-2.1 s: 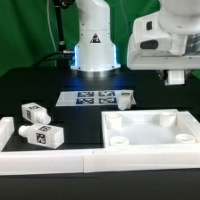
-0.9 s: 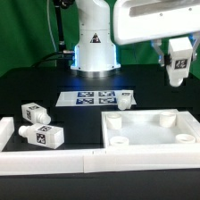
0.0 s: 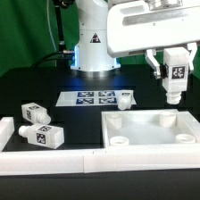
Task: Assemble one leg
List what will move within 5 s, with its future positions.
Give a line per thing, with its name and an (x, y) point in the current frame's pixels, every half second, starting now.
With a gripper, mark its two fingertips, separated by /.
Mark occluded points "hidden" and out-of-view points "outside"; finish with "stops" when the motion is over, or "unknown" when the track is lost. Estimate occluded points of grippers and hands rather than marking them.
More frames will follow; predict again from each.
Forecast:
white table leg with tags: (175, 74) (171, 99) (179, 102) (187, 107) (188, 112) (185, 116) (185, 120) stops
gripper: (165, 77)/(183, 75) (163, 101)/(180, 99) (162, 102)/(179, 100) (183, 111)/(198, 108) (179, 113)/(195, 111) (177, 120)/(193, 118) (176, 122)/(193, 120) (170, 116)/outside (167, 110)/outside (165, 115)/outside (176, 113)/(195, 111)

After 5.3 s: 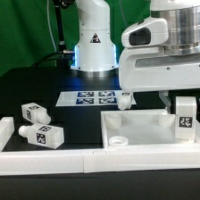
gripper: (177, 112)/(196, 112) (184, 110)/(197, 115) (189, 110)/outside (176, 104)/outside (172, 110)/outside (182, 110)/outside (182, 109)/(198, 112) (179, 109)/(198, 113) (167, 111)/outside (166, 114)/(198, 106) (174, 112)/(191, 109)

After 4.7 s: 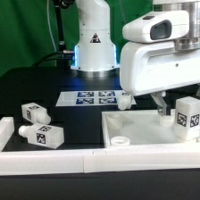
gripper: (166, 114)/(198, 107) (176, 111)/(193, 109) (181, 110)/(197, 113) (186, 109)/(198, 113) (175, 107)/outside (169, 113)/outside (176, 115)/(198, 112) (180, 113)/(198, 114) (182, 112)/(196, 116) (187, 112)/(196, 116) (175, 112)/outside

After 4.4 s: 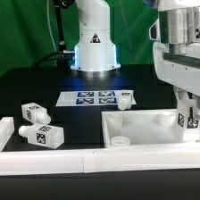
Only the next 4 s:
gripper: (187, 112)/(196, 116) (177, 112)/outside (171, 115)/outside (177, 116)/outside (181, 114)/(198, 116) (184, 113)/(194, 119) (188, 113)/(193, 119) (189, 113)/(191, 119) (190, 105)/(197, 116)

